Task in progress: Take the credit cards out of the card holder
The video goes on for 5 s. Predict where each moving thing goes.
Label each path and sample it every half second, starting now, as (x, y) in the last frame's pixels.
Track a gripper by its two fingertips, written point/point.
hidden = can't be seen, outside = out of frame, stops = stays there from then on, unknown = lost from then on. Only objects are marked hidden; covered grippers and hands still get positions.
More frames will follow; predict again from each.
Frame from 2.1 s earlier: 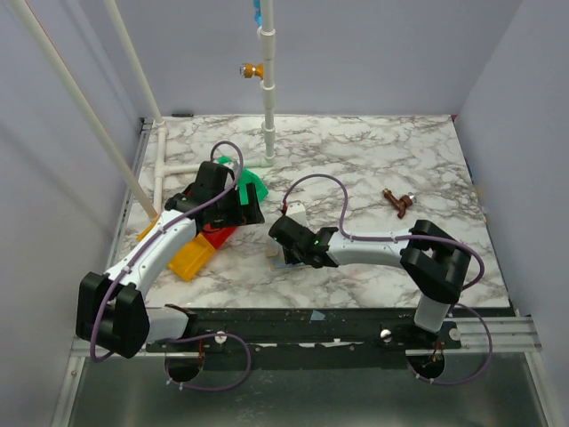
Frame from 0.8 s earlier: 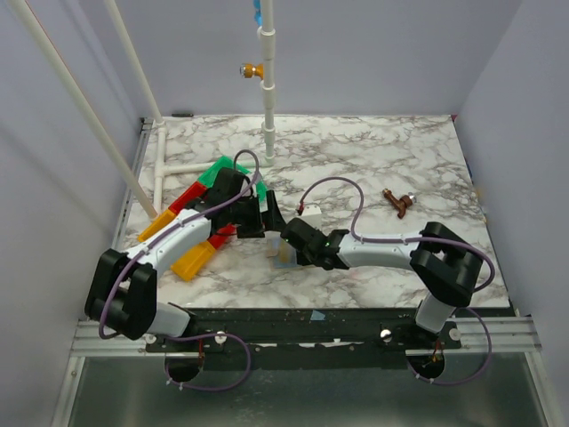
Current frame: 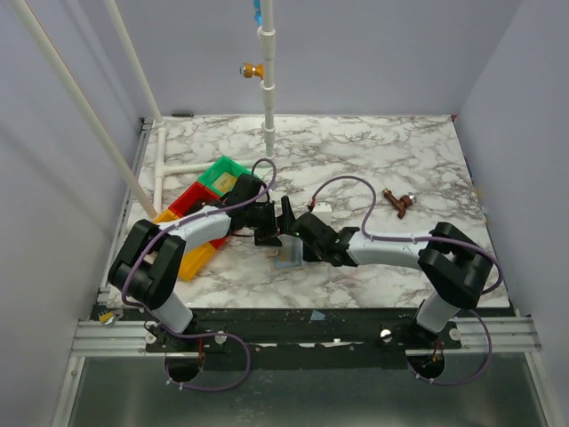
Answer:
robot's left gripper: (283, 244)/(304, 235) (283, 246)/(305, 237) (281, 244)/(302, 234) (280, 244)/(302, 234) (281, 244)/(303, 234) (289, 243)/(311, 233) (297, 240)/(317, 230) (310, 239)/(331, 229) (309, 238)/(330, 228) (289, 230)/(311, 221) (280, 244)/(303, 235)

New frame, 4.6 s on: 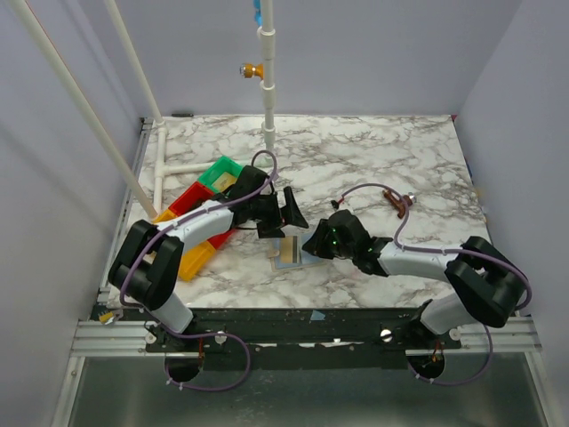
robot's left gripper: (285, 235)/(308, 225) (280, 244)/(303, 235) (281, 243)/(304, 234) (282, 246)/(304, 236) (283, 246)/(306, 237) (284, 246)/(306, 237) (284, 246)/(306, 236) (285, 246)/(306, 236) (284, 246)/(306, 235) (285, 246)/(306, 235) (290, 247)/(313, 239)

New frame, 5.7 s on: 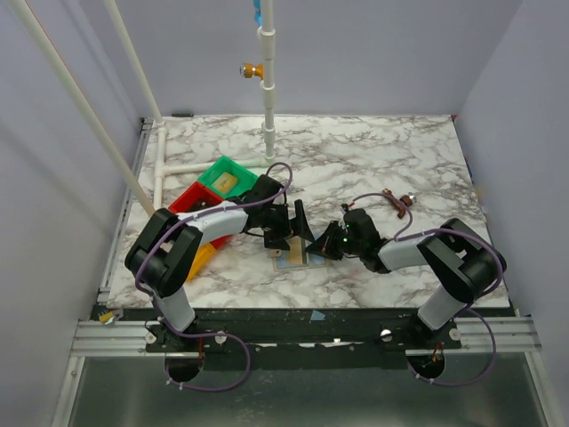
gold credit card: (296, 251) (298, 251) (305, 251) (314, 248) (312, 238) (311, 229) (303, 217) (298, 212) (296, 211) hidden hidden
robot's left gripper: (289, 247)/(312, 239) (288, 247)/(312, 239) (288, 247)/(312, 239) (288, 247)/(312, 238) (283, 240)/(308, 232) (287, 229)/(309, 220) (291, 224)/(307, 211) (298, 218)/(303, 210) (301, 214)/(301, 214) (287, 197)/(287, 197) (239, 179)/(239, 179)
robot's right gripper: (308, 249)/(308, 249) (310, 248)/(310, 248) (317, 248)/(317, 248) (323, 244)/(323, 244) (325, 243)/(325, 243) (322, 227)/(322, 227) (313, 211)/(313, 211) (308, 207)/(308, 207) (306, 204)/(311, 212) (316, 200)/(330, 208) (320, 203)/(335, 211)

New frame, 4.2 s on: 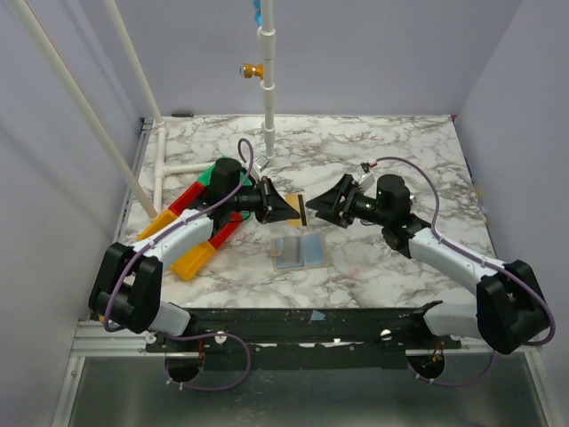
gold credit card: (296, 210) hidden hidden hidden hidden hidden hidden hidden hidden (227, 182) (226, 181)
robot's left gripper: (299, 214)/(299, 214) (274, 189)/(274, 189) (231, 173)/(231, 173) (227, 170)/(227, 170) (219, 176)/(219, 176) (217, 179)/(217, 179) (215, 178)/(216, 179) (213, 179)/(218, 184) (205, 171)/(224, 186) (204, 166)/(227, 183) (207, 157)/(236, 169)
robot's right gripper: (308, 203)/(316, 213) (318, 201)/(333, 209) (321, 204)/(336, 211) (322, 206)/(337, 214) (322, 207)/(337, 214) (322, 207)/(337, 214) (322, 207)/(337, 215) (322, 207)/(337, 215) (322, 207)/(337, 215) (322, 207)/(337, 215) (320, 213)/(337, 221)

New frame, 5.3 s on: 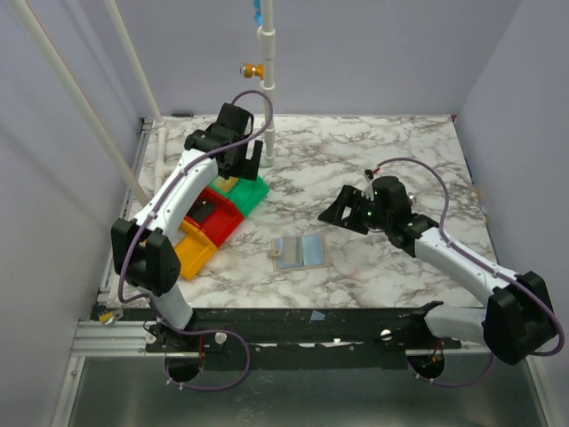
robot's left gripper: (217, 171)/(249, 176) (243, 208)/(271, 206) (246, 221)/(273, 218) (244, 223)/(270, 220) (244, 223)/(271, 220) (244, 223)/(271, 220) (245, 223)/(271, 220) (245, 223)/(271, 220) (246, 224)/(272, 221) (249, 225)/(275, 222) (277, 232)/(298, 225)
robot's right gripper: (319, 217)/(338, 223) (303, 229)/(325, 231) (286, 243)/(309, 240) (285, 253)/(303, 249) (287, 251)/(305, 248) (287, 250)/(305, 247) (289, 252)/(307, 249) (288, 253)/(306, 250) (297, 253)/(302, 252) (301, 254)/(305, 253) (304, 253)/(307, 253)

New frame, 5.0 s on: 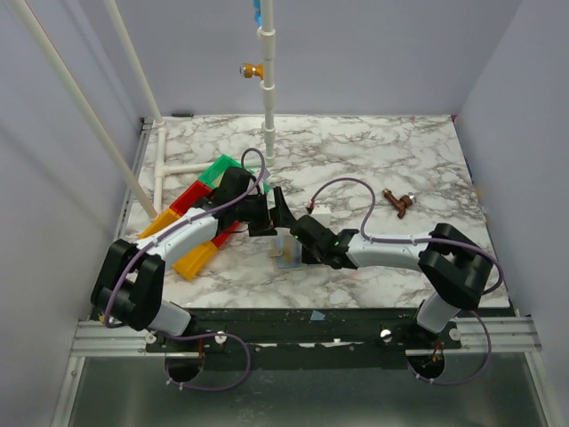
robot's left gripper: (278, 232)/(299, 225) (288, 235)/(307, 225) (286, 250)/(306, 240) (289, 251)/(309, 241) (295, 252)/(315, 242) (311, 246)/(331, 237) (315, 254)/(337, 243) (316, 241)/(338, 232) (308, 223)/(330, 214) (290, 242)/(312, 232) (287, 244)/(309, 233)
robot's right gripper: (304, 253)/(307, 253) (305, 254)/(307, 254) (305, 254)/(308, 254) (305, 254)/(307, 254) (309, 252)/(312, 253) (325, 244)/(333, 245) (335, 250)/(343, 251) (321, 243)/(328, 244) (310, 247)/(318, 248) (307, 244)/(314, 245) (304, 245)/(310, 247)

